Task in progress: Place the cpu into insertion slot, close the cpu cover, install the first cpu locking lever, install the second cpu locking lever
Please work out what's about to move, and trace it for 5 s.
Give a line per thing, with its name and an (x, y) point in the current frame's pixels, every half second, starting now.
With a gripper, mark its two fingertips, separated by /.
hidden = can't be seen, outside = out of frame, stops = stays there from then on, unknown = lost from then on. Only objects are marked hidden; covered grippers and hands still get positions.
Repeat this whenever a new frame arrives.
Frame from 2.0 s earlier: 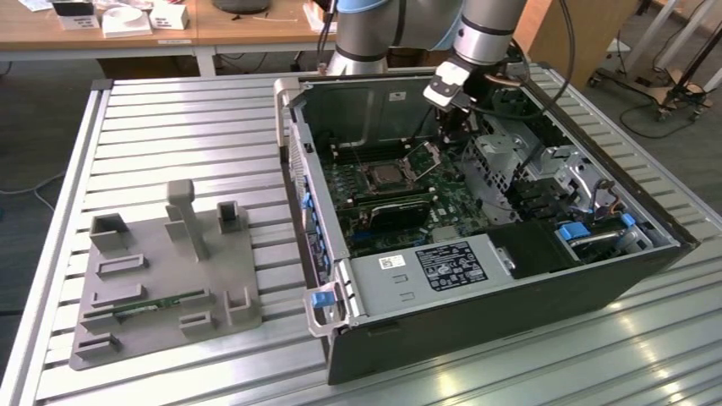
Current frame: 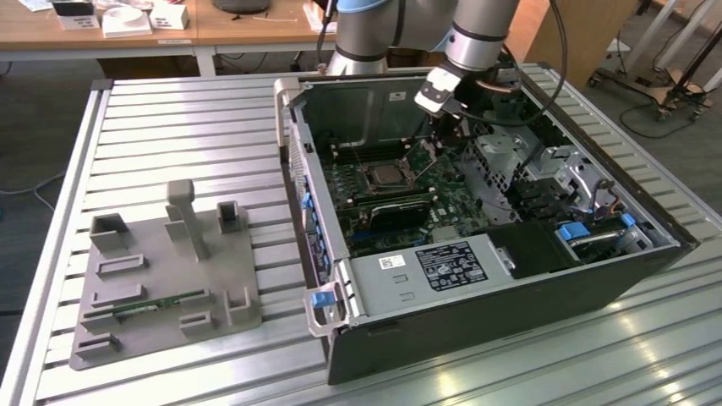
metal CPU locking lever: (424, 167) (423, 167) (423, 166) (422, 166) (420, 165) (419, 164) (417, 163) (414, 162) (412, 162) stops
gripper: (438, 155)/(437, 155) (436, 154)/(436, 154) (435, 153)/(435, 153) (434, 153)/(434, 153) (431, 154)/(431, 154) (427, 154)/(427, 154) (424, 154)/(424, 154) (419, 155)/(419, 155) (414, 156)/(414, 155) (411, 156)/(411, 156) (406, 158)/(406, 158)

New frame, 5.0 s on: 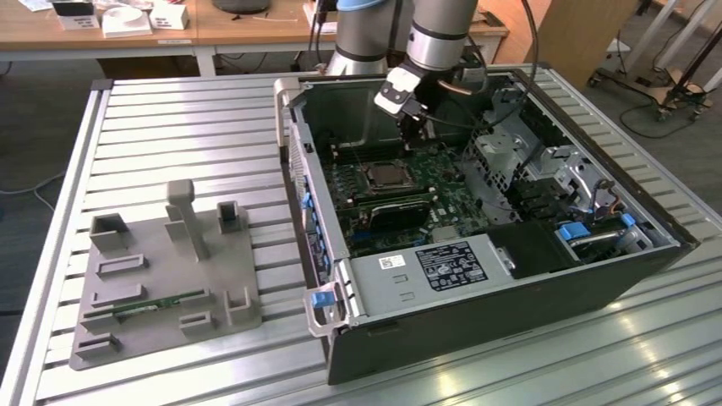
metal CPU locking lever: (407, 164) (405, 167) (402, 169) (399, 172) (397, 175) (396, 178) stops
gripper: (406, 158)/(406, 158) (398, 161)/(398, 161) (389, 165)/(389, 164) (381, 168)/(381, 168) (378, 172)/(378, 172) (376, 176)/(376, 176) (376, 175)/(376, 175) (377, 174)/(377, 174) (378, 173)/(378, 173) (383, 173)/(383, 173) (387, 172)/(387, 172)

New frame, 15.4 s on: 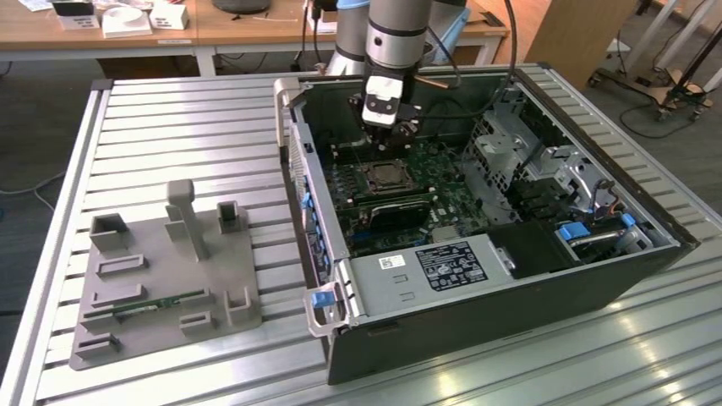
gripper: (377, 157)/(377, 157) (373, 157)/(373, 157) (373, 157)/(373, 157) (373, 157)/(373, 157) (373, 157)/(373, 157) (372, 157)/(372, 157) (369, 157)/(369, 157) (365, 158)/(365, 158) (360, 158)/(360, 158) stops

